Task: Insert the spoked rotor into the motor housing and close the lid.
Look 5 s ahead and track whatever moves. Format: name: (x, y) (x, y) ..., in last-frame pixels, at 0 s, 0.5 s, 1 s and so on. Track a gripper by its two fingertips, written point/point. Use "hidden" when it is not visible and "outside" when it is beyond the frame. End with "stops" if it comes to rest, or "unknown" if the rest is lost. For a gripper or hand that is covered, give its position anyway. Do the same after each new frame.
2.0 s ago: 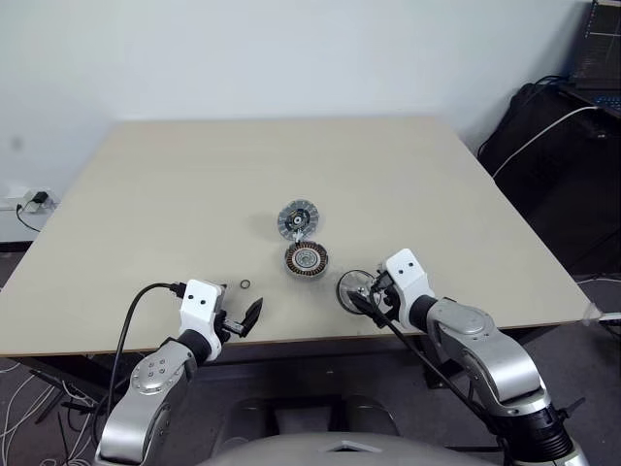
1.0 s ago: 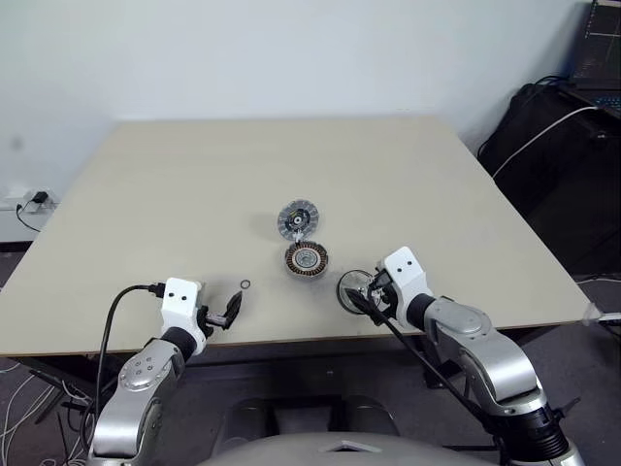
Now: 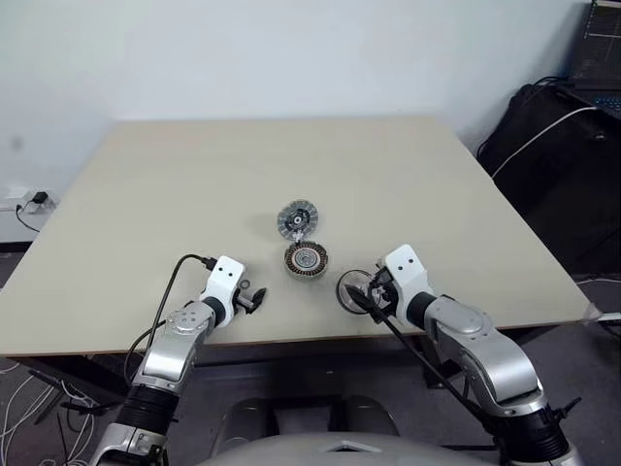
small black ring: (244, 283) hidden hidden hidden hidden (306, 257) (306, 257) hidden hidden hidden hidden
left gripper: (236, 279)/(266, 288) (244, 286)/(254, 290) (295, 252)/(302, 255) (314, 247)/(320, 250) (310, 254)/(315, 257) (310, 231)/(316, 234) (269, 279)/(274, 280) (269, 294)/(274, 295) (269, 292)/(275, 293) stops
right gripper: (344, 284)/(375, 265) (344, 284)/(375, 265) (344, 284)/(375, 263) (346, 282)/(376, 265) (349, 282)/(378, 269) (351, 276)/(376, 258) (323, 253)/(328, 248) (299, 248)/(304, 244) (297, 250)/(301, 247) stops

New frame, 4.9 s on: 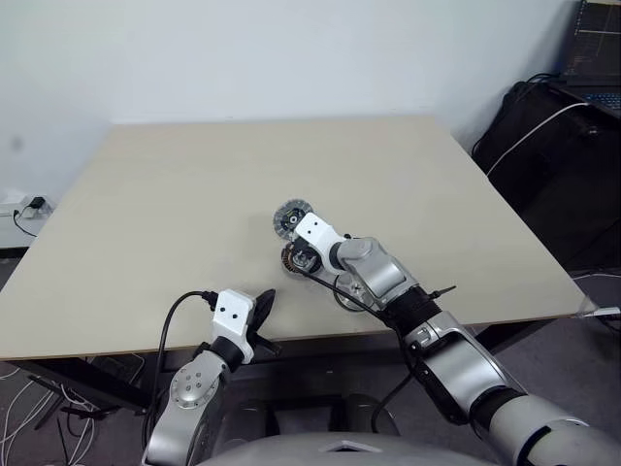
spoked metal rotor: (356, 290) (356, 290) (356, 290) (356, 290) (356, 290) (356, 290) (356, 290) (356, 290) (356, 290) (352, 288) (344, 267)
right gripper: (296, 252)/(301, 249) (297, 252)/(302, 249) (297, 255)/(301, 251) (296, 258)/(301, 254) (295, 250)/(300, 246) (307, 248)/(312, 243) (339, 266)/(358, 261) (361, 280)/(386, 280) (357, 283)/(367, 289) (356, 297)/(361, 303) (350, 281)/(355, 286)

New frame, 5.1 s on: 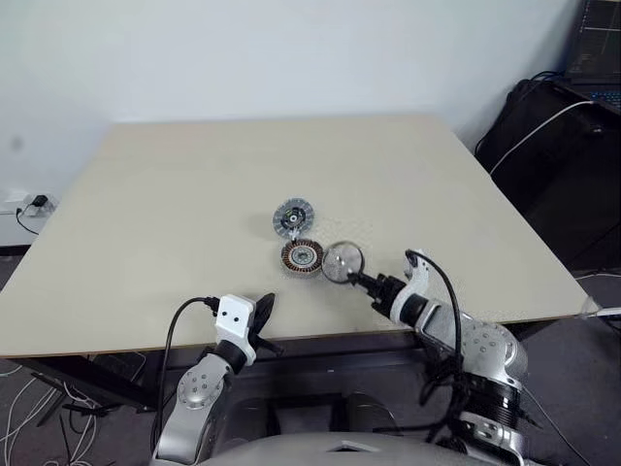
round gray motor lid: (294, 218) (294, 218) (294, 218) (294, 218) (294, 218) (294, 218) (294, 218) (294, 218) (294, 218) (294, 218) (315, 225)
spoked metal rotor: (343, 262) (312, 236) (303, 248) (302, 252) (302, 254) (302, 255) (303, 255) (303, 255) (303, 255) (303, 255) (315, 262)
right gripper: (348, 276)/(353, 282) (314, 247)/(318, 253) (308, 255)/(312, 265) (305, 257)/(311, 267) (299, 256)/(309, 262) (295, 256)/(308, 254) (290, 256)/(307, 245) (293, 261)/(304, 245) (296, 268)/(300, 246) (295, 271)/(297, 247) (305, 276)/(314, 250)

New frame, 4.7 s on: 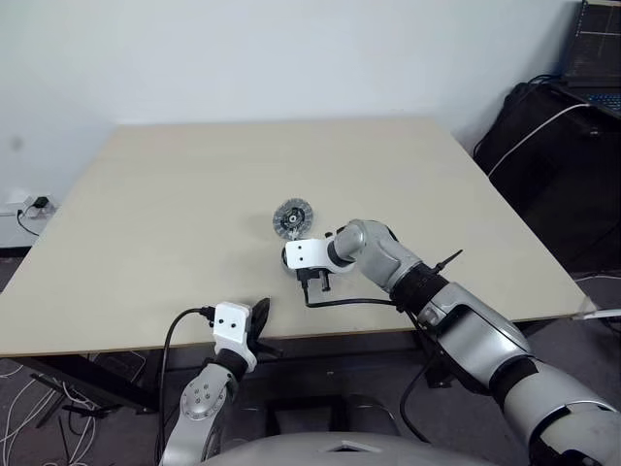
round motor housing: (303, 258) (324, 270) (334, 278) (327, 283) (320, 287) (317, 288) (316, 285) (313, 278) stops
round gray motor lid: (294, 218) (329, 230) (348, 239) (345, 243) (343, 248) (342, 249) (345, 252) (350, 257) (352, 264) stops
spoked metal rotor: (303, 255) (324, 267) (334, 275) (327, 280) (319, 284) (316, 285) (315, 282) (313, 275) stops
right gripper: (296, 273)/(298, 245) (312, 278)/(325, 254) (321, 283)/(338, 262) (321, 290)/(328, 267) (320, 297)/(319, 273) (322, 301)/(317, 274) (318, 300)/(316, 270) (305, 290)/(309, 262) (280, 260)/(288, 240) (363, 236)/(383, 221) (361, 262)/(383, 241)

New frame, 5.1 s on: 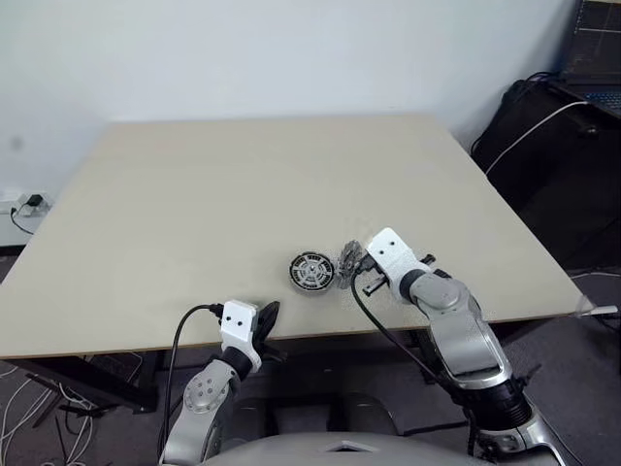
round gray motor lid: (349, 265) (347, 262) (321, 262) (312, 271) stops
right gripper: (354, 269)/(376, 247) (342, 271)/(360, 247) (321, 260)/(334, 244) (304, 276)/(318, 253) (300, 278)/(318, 252) (297, 281)/(317, 251) (299, 279)/(316, 254) (298, 276)/(317, 254) (300, 275)/(319, 253) stops

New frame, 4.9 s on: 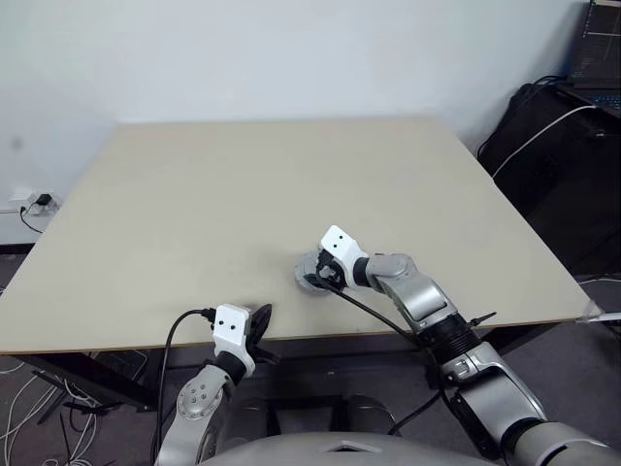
round gray motor lid: (317, 271) (317, 271) (318, 272) (321, 272) (323, 273) (323, 273) (322, 273) (320, 271) (317, 270) (314, 270) (310, 259)
left gripper: (267, 304)/(272, 305) (283, 270)/(287, 271) (294, 253)/(299, 255) (300, 262)/(304, 265) (305, 270)/(309, 273) (305, 272)/(309, 275) (304, 272)/(308, 275) (300, 272)/(304, 275) (296, 272)/(300, 275) (273, 262)/(278, 265) (249, 263)/(253, 265)
right gripper: (304, 276)/(321, 253) (302, 276)/(320, 253) (307, 280)/(324, 255) (318, 287)/(337, 260) (330, 284)/(352, 260) (332, 260)/(354, 258) (319, 268)/(329, 278) (320, 271)/(330, 280) (322, 274)/(331, 283) (320, 276)/(330, 287) (319, 267)/(326, 279)

